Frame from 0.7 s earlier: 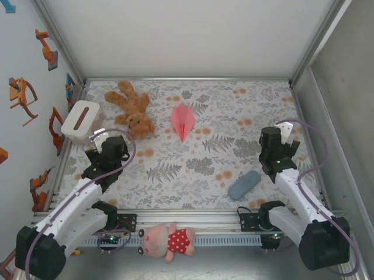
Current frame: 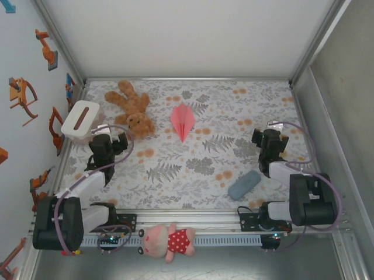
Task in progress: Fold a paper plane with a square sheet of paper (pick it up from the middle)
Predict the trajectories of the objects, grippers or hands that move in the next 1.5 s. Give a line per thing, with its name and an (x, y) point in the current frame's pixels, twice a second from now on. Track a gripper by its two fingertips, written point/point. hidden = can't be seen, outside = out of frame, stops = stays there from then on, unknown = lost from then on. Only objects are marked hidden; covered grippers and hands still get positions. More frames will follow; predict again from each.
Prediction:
robot's left gripper: (99, 138)/(120, 135) (105, 133)/(124, 132) stops
robot's right gripper: (261, 130)/(280, 136) (253, 130)/(272, 132) stops

